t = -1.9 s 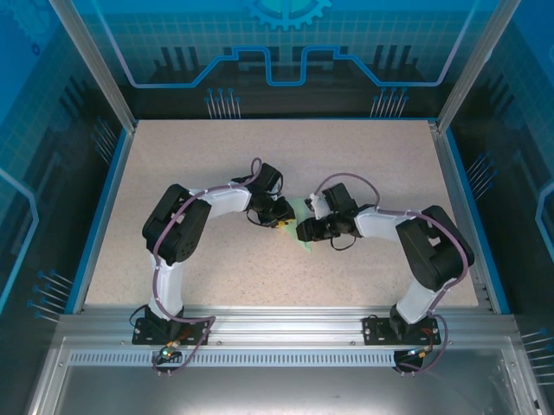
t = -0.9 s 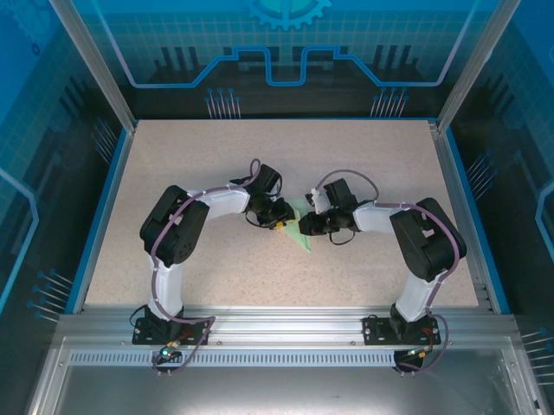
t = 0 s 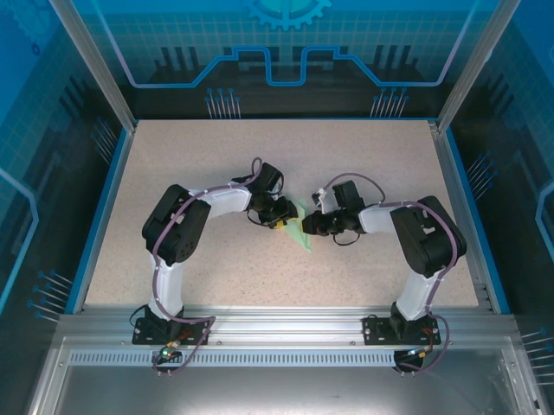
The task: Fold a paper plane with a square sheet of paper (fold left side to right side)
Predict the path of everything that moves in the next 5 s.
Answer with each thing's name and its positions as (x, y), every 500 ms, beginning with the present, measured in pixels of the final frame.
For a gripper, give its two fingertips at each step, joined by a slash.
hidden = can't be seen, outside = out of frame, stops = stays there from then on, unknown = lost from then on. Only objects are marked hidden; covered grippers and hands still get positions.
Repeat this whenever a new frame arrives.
robot's right gripper: (300, 229)/(302, 229) (300, 230)/(302, 231) (299, 226)/(304, 227) (298, 222)/(304, 222) (300, 223)/(302, 223) (300, 224)/(300, 224) (300, 224)/(305, 225) (298, 237)/(307, 234) (303, 240)/(308, 239) (302, 241)/(307, 240) (302, 229)/(310, 228)

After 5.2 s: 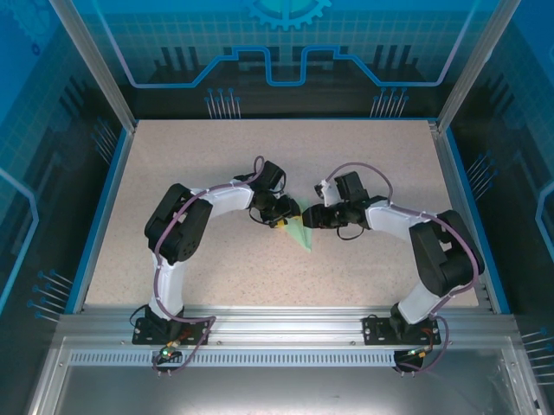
robot's left gripper: (285, 224)/(297, 218) (285, 223)/(296, 218) (285, 223)/(296, 218) (285, 223)/(296, 218) (285, 223)/(296, 218) (285, 223)/(296, 218) (283, 223)/(293, 219) (293, 212)/(300, 209) (290, 221)/(298, 218) stops

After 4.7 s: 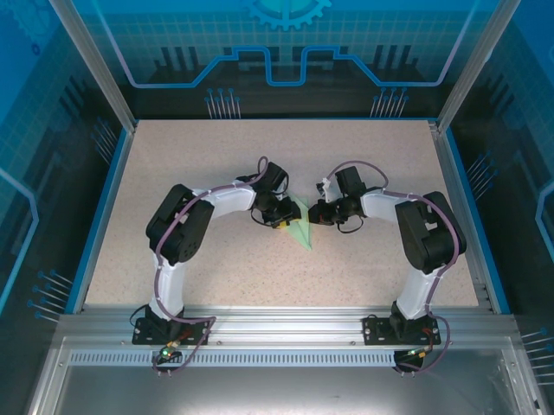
robot's right gripper: (307, 220)/(308, 220) (310, 224)/(318, 223) (308, 249)/(316, 246) (305, 244)/(311, 242) (307, 246)/(312, 244) (307, 246)/(312, 244) (308, 247)/(312, 245) (309, 250)/(314, 248) (316, 227)/(324, 227) (308, 219)/(316, 220) (303, 230)/(312, 229)

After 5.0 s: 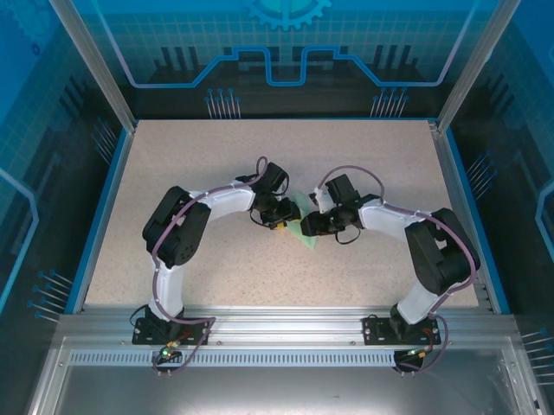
robot's right gripper: (303, 230)/(312, 229) (304, 234)/(315, 232) (304, 233)/(310, 232) (302, 234)/(304, 234) (302, 235)/(303, 234) (301, 234)/(303, 234) (301, 234)/(303, 234) (300, 234)/(303, 234) (301, 229)/(305, 229) (309, 216)/(315, 217) (307, 209)/(312, 211)

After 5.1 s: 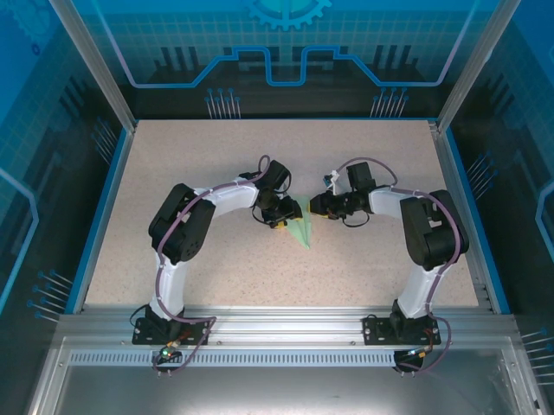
robot's left gripper: (285, 225)/(298, 220) (286, 225)/(298, 220) (285, 226)/(298, 221) (285, 226)/(298, 221) (285, 225)/(298, 221) (285, 225)/(298, 221) (285, 225)/(298, 221) (285, 225)/(298, 221) (285, 225)/(298, 221) (285, 222)/(298, 218) (299, 215)/(306, 213)

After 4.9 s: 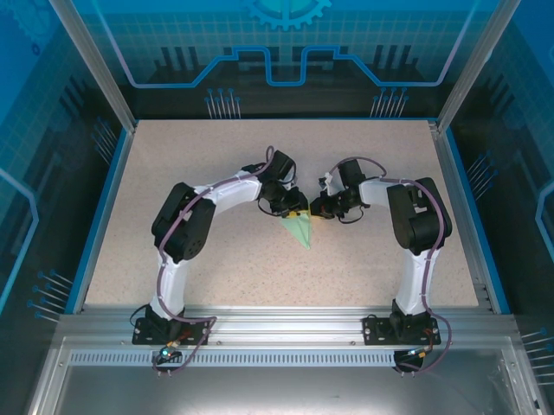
robot's right gripper: (309, 214)/(309, 215) (309, 214)/(309, 215) (310, 209)/(314, 210) (303, 237)/(306, 238) (299, 241)/(302, 242) (300, 240)/(303, 241) (302, 244)/(305, 245) stops

